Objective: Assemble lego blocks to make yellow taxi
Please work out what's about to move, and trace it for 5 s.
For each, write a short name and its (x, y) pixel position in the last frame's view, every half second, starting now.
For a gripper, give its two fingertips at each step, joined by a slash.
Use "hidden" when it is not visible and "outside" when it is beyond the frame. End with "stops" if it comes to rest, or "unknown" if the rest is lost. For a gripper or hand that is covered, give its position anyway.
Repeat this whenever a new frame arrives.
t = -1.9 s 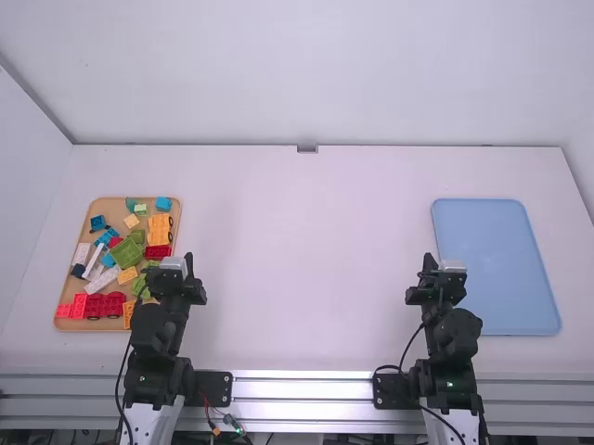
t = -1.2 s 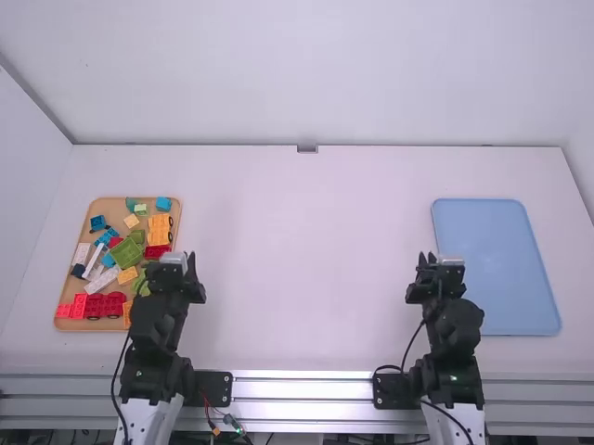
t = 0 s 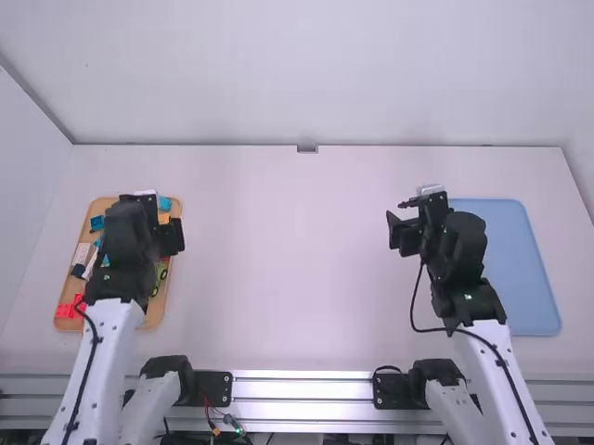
robot's left gripper: (137, 226)/(174, 222) (120, 221)/(161, 215) (137, 227)/(171, 223) (141, 230)/(172, 227) (141, 237)/(169, 233) (141, 237)/(168, 232) (146, 238)/(171, 234) (147, 239)/(171, 235) (152, 234)/(175, 232) stops
robot's right gripper: (387, 212)/(422, 203) (377, 201)/(417, 188) (374, 198)/(415, 184) (374, 196)/(416, 182) (374, 195)/(416, 181) (370, 194)/(411, 179) stops

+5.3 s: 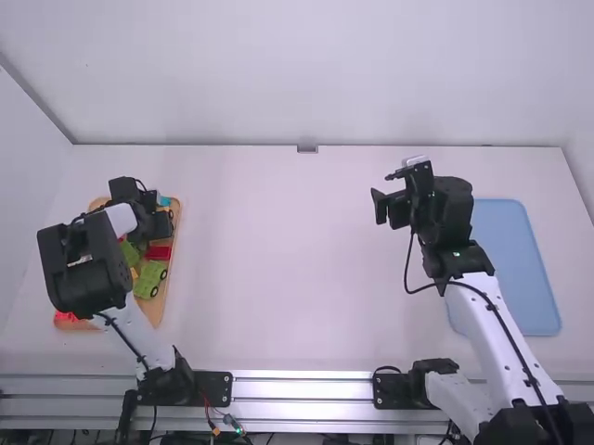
yellow lego car base: (160, 222) (207, 236) (254, 250) (301, 264) stops
robot's left gripper: (152, 231)/(171, 228) (167, 226)/(187, 227) (273, 237)/(278, 256) (293, 255)/(293, 274) (291, 251)/(292, 285) (261, 204)/(277, 236) (122, 210)/(160, 196) (98, 219)/(130, 198) (112, 224)/(136, 209) (120, 227)/(139, 214) (125, 230)/(141, 219)

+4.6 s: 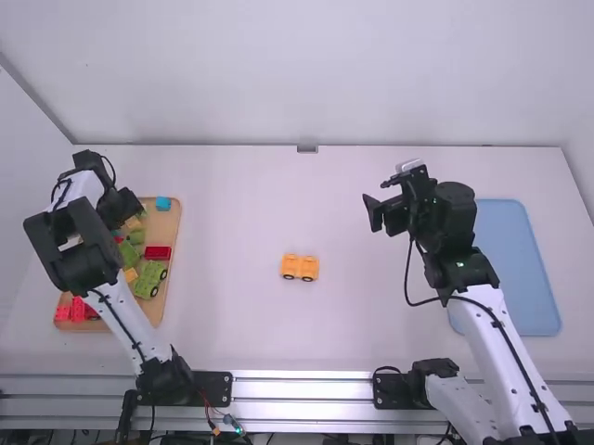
small yellow lego brick: (132, 222) hidden hidden hidden (204, 213) hidden hidden (253, 259) stops
robot's left gripper: (120, 225)/(139, 213) (125, 228)/(140, 219) (128, 228)/(137, 222) (142, 204)/(151, 198) (219, 231)/(225, 223) (252, 260)/(254, 251) (252, 271)/(252, 261) (247, 284)/(251, 251) (236, 258)/(247, 229) (221, 179)/(257, 195) (255, 196)/(257, 228)

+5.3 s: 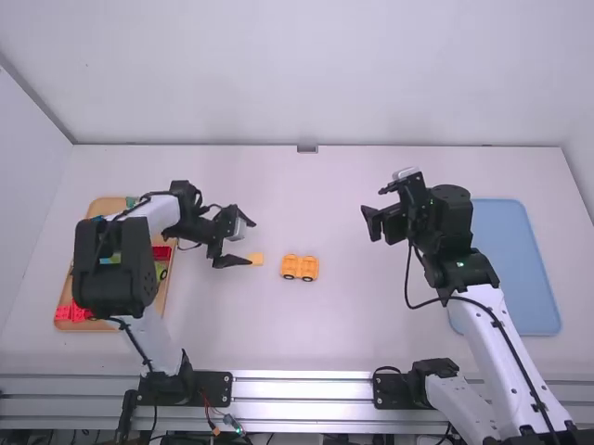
small yellow lego brick: (253, 259) (253, 259) (253, 259) (253, 259) (253, 259) (254, 258) (257, 258) (266, 260) (278, 262) (290, 264) (291, 264)
robot's left gripper: (256, 225)/(252, 261) (258, 239)/(258, 270) (254, 243)/(256, 270) (254, 247)/(257, 269) (255, 246)/(257, 268) (257, 253)/(258, 266) (257, 258)/(258, 266) (273, 261)/(273, 271) (281, 254)/(281, 264) (294, 260)/(292, 270) (292, 260)/(291, 269)
robot's right gripper: (362, 207)/(400, 191) (350, 219)/(384, 194) (338, 247)/(363, 216) (327, 284)/(337, 245) (319, 296)/(322, 257) (312, 296)/(316, 257) (315, 294)/(320, 256) (304, 282)/(308, 247) (301, 277)/(306, 244) (303, 281)/(308, 250) (303, 275)/(306, 255)

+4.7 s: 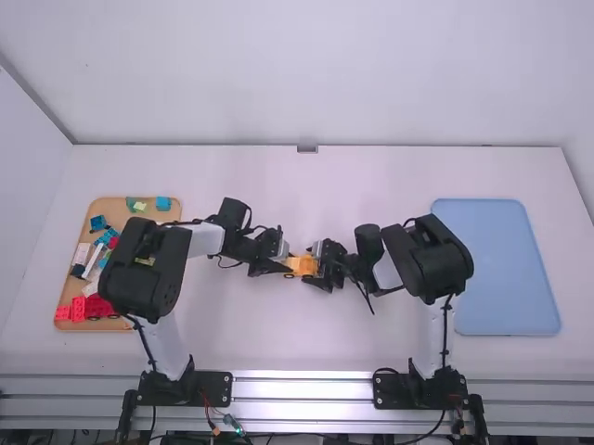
robot's left gripper: (293, 259)/(292, 269) (292, 260)/(291, 269) (292, 262)/(291, 272) (293, 260)/(292, 269) (293, 261)/(292, 271) (293, 259)/(293, 269) (293, 260)/(293, 270) (293, 258)/(293, 272) (293, 254)/(293, 275) (290, 253)/(290, 257) (294, 265)/(294, 265)

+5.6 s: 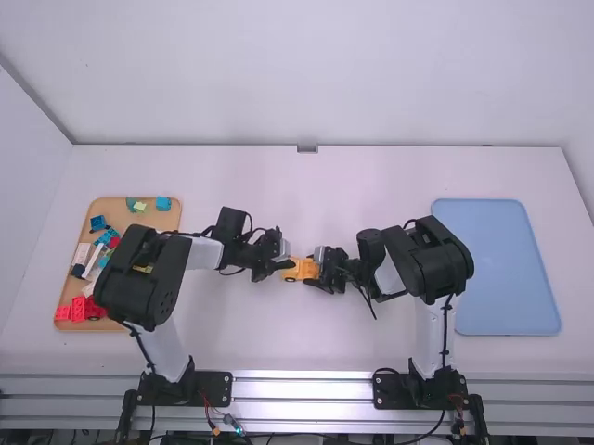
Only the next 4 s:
robot's left gripper: (295, 266)/(295, 266) (293, 268)/(293, 268) (297, 267)/(297, 267) (291, 247)/(292, 262) (225, 199)/(249, 217) (161, 234)/(193, 221) (114, 281)/(143, 251) (110, 283)/(135, 252) (121, 282)/(137, 256)
robot's right gripper: (304, 280)/(307, 259) (304, 281)/(307, 259) (305, 280)/(308, 259) (304, 281)/(307, 259) (304, 286)/(310, 253) (320, 278)/(334, 244) (322, 263)/(340, 227) stops

